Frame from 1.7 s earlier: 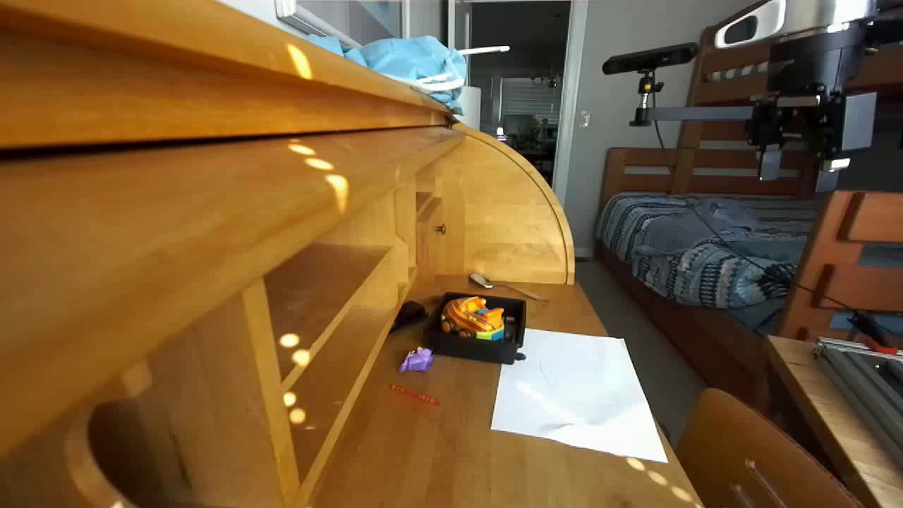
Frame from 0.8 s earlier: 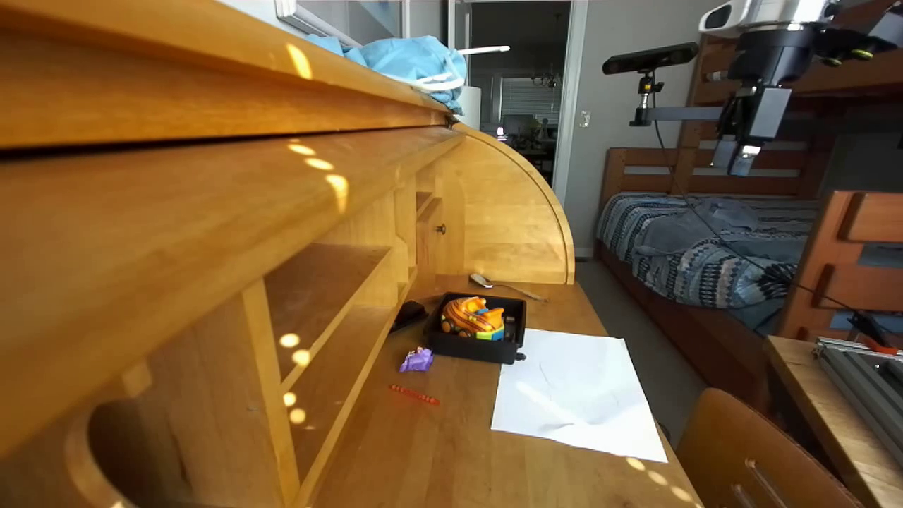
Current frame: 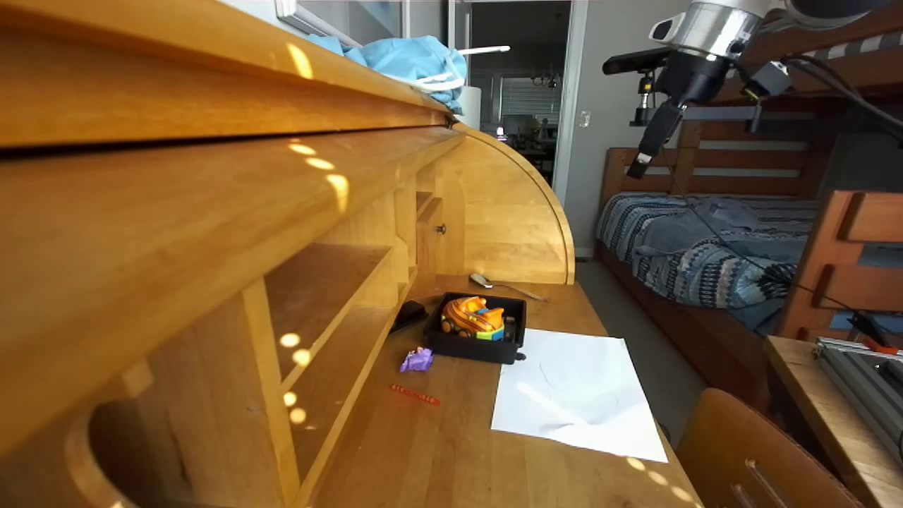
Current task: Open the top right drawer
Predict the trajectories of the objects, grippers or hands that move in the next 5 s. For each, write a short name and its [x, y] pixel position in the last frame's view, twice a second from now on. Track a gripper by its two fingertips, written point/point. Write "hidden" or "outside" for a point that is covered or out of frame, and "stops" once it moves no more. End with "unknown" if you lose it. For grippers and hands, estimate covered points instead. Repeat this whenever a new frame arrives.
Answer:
gripper: [640, 167]/[632, 176] [616, 156]/[606, 164] [569, 161]/[554, 171] [547, 183]/[533, 196] [554, 165]/[535, 174] [522, 185]/[502, 194] [494, 214]/[475, 227] [482, 214]/[465, 230] [482, 214]/[467, 232] [473, 213]/[462, 234] [457, 213]/[444, 234]

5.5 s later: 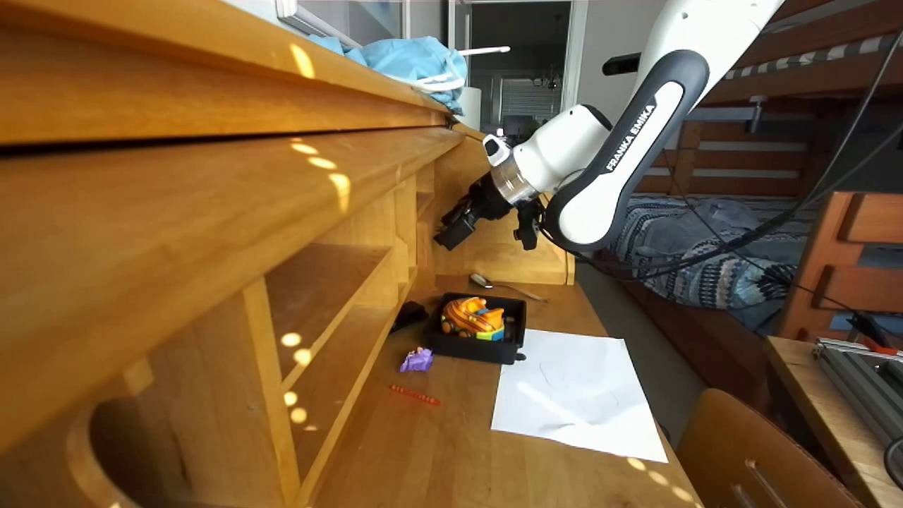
small wooden drawer with knob: [425, 233] [425, 233] [425, 233] [430, 233] [439, 234] [445, 236] stops
gripper: [443, 224]/[431, 247] [440, 230]/[433, 245] [440, 234]/[437, 239] [453, 236]/[450, 241] [470, 237]/[467, 242] [480, 238]/[477, 243] [487, 240]/[483, 245] [495, 234]/[487, 248] [516, 243]/[506, 266] [560, 270]/[558, 294] [603, 244]/[592, 260]

